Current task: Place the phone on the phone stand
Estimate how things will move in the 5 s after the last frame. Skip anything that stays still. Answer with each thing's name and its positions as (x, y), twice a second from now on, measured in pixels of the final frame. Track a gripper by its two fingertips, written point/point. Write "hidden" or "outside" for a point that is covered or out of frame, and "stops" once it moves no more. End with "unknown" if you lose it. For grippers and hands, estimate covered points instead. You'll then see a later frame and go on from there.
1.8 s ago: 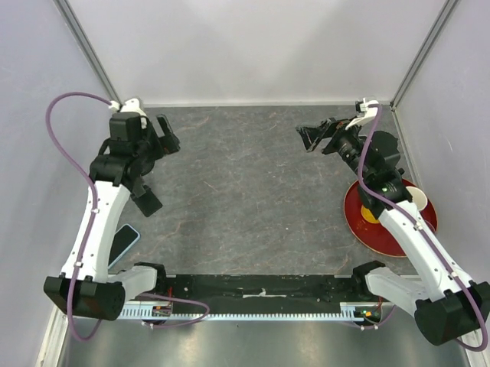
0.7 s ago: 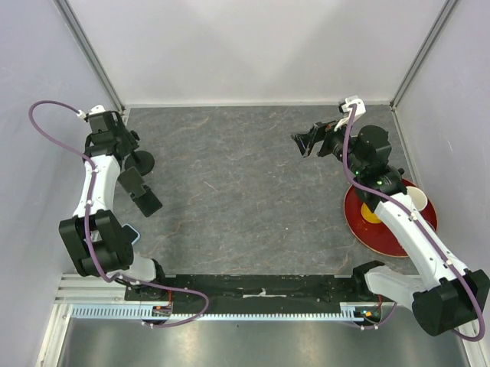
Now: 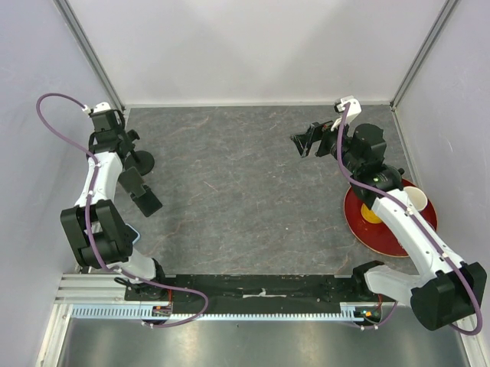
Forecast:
phone in cream case: hidden hidden hidden (364, 152) (364, 152) (364, 152) (364, 152) (364, 152) (362, 152) (346, 151) (339, 147)
black round-base phone stand: (137, 155) (141, 153) (173, 155) (212, 157) stops
robot's left gripper: (119, 147)/(125, 144) (124, 144)/(124, 144) (177, 142)/(177, 142) (197, 146)/(202, 145) (196, 144)/(212, 142) (193, 131)/(210, 131) (215, 138)/(228, 141) (230, 146)/(242, 150) stops
robot's right gripper: (293, 135)/(316, 127) (293, 135)/(315, 127) (286, 141)/(307, 135) (283, 142)/(305, 138) (283, 146)/(306, 141) (322, 123)/(346, 124) (354, 124)/(375, 134) (362, 138)/(380, 150) (359, 146)/(377, 157) (326, 150)/(344, 159) (299, 128)/(320, 130)

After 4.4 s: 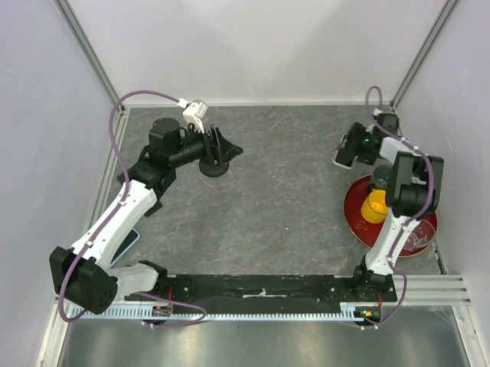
phone in cream case: (347, 151) (339, 147) (335, 145) (335, 145) (333, 149) (312, 155) stops
robot's left gripper: (229, 146)/(242, 149) (227, 147)/(241, 150) (227, 148)/(241, 151) (228, 148)/(241, 151) (228, 148)/(241, 151) (229, 148)/(242, 151) (223, 146)/(238, 149) (220, 144)/(235, 147) stops
robot's right gripper: (337, 149)/(355, 159) (292, 137)/(313, 138) (333, 122)/(352, 129) (338, 122)/(355, 130) (334, 130)/(351, 139) (306, 163)/(325, 168) (304, 147)/(326, 153) (299, 153)/(321, 157) (299, 155)/(321, 158) stops

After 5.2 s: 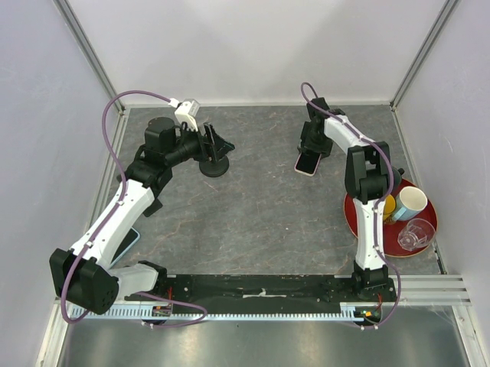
phone in cream case: (310, 157) (305, 172) (281, 148) (258, 125) (250, 135) (248, 141) (253, 149) (261, 156) (264, 162) (266, 164) (266, 166)
robot's left gripper: (218, 144)/(233, 146) (225, 147)/(237, 149) (238, 147)/(248, 152) (230, 142)/(242, 148) (238, 148)/(246, 152) (242, 151)/(242, 151) (247, 161)/(247, 161) (253, 167)/(253, 167) (256, 172)/(256, 172) stops
robot's right gripper: (304, 155)/(321, 159) (299, 166)/(316, 170) (273, 141)/(289, 146) (253, 118)/(267, 125) (242, 131)/(257, 137) (237, 136)/(259, 137) (282, 137)/(301, 128) (269, 163)/(277, 148) (267, 163)/(269, 152) (268, 166)/(269, 158) (269, 165)/(269, 161)

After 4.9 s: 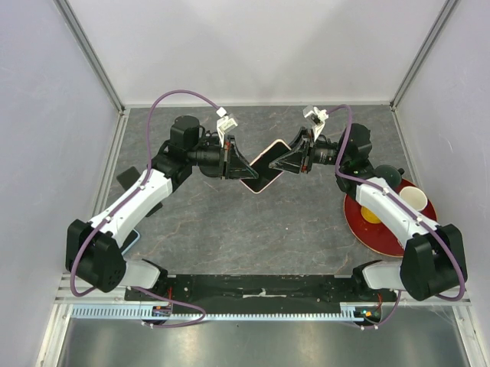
phone in cream case: (266, 166) (267, 164) (267, 166) (265, 152) (283, 146) (284, 145) (282, 146) (280, 154) (278, 154) (276, 155) (270, 160)
black round-base phone stand: (213, 157) (213, 157) (213, 157) (213, 157) (213, 157) (213, 157) (213, 157) (222, 161) (237, 170) (250, 179) (250, 179)
robot's left gripper: (257, 174)/(257, 174) (258, 171)/(258, 171) (258, 172)/(258, 172) (227, 145)/(238, 153) (191, 145)/(202, 144) (197, 148)/(206, 149) (199, 146)/(204, 147) (208, 149)/(208, 149) (238, 164)/(238, 164) stops
robot's right gripper: (269, 165)/(269, 161) (269, 162)/(270, 158) (270, 162)/(270, 161) (269, 147)/(269, 146) (285, 143)/(287, 142) (287, 141)/(288, 141) (285, 142)/(287, 142) (282, 150)/(283, 149) (274, 156)/(275, 155) (280, 152)/(281, 150) (273, 156)/(274, 155)

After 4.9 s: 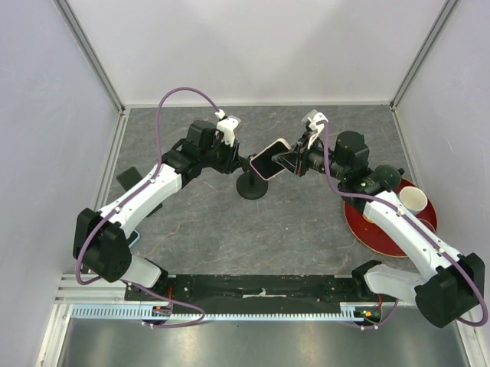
phone in cream case: (271, 159) (262, 168) (257, 179) (251, 182) (248, 188) (242, 187) (241, 188) (242, 186) (246, 182) (248, 178) (246, 176)
black round-base phone stand: (250, 179) (250, 179) (254, 184) (258, 190) (259, 194) (260, 199) (258, 198) (255, 194) (253, 189) (249, 186) (243, 187)
robot's left gripper: (237, 162)/(241, 164) (238, 163)/(239, 163) (243, 167)/(243, 167) (247, 172)/(247, 172) (248, 173)/(249, 174) (250, 177)/(251, 178) (247, 175)/(247, 175) (246, 173)/(246, 174) (245, 168)/(245, 168) (239, 163)/(239, 163) (238, 160)/(238, 161)
robot's right gripper: (274, 156)/(275, 154) (265, 165)/(266, 164) (260, 179)/(260, 176) (249, 179)/(249, 177) (248, 186)/(247, 184) (242, 185)/(241, 183) (242, 186)/(242, 184) (242, 184)/(241, 182) (248, 181)/(248, 178) (251, 173)/(252, 171) (254, 171)/(256, 169)

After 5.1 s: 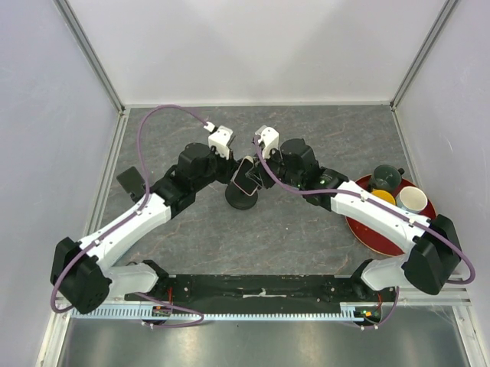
phone in cream case: (246, 176) (281, 160) (301, 149) (299, 156) (275, 183) (267, 180) (249, 161) (231, 145) (233, 147) (239, 154) (241, 155)
black round-base phone stand: (241, 187) (283, 163) (334, 120) (354, 106) stops
robot's left gripper: (235, 161)/(236, 161) (205, 146)/(205, 146) (245, 161)/(256, 165) (255, 171)/(264, 176) (259, 169)/(266, 178) (264, 176)/(266, 184) (267, 181)/(267, 181) (227, 154)/(228, 154) (232, 156)/(233, 157) (239, 164)/(240, 164) (241, 165)/(241, 165)
robot's right gripper: (253, 171)/(254, 169) (294, 168)/(296, 168) (310, 139)/(312, 139) (303, 151)/(305, 151) (277, 181)/(277, 180) (273, 176)/(273, 175) (271, 164)/(273, 160) (318, 117)/(332, 132) (366, 96)/(378, 115) (366, 105)/(381, 120) (366, 106)/(379, 120)

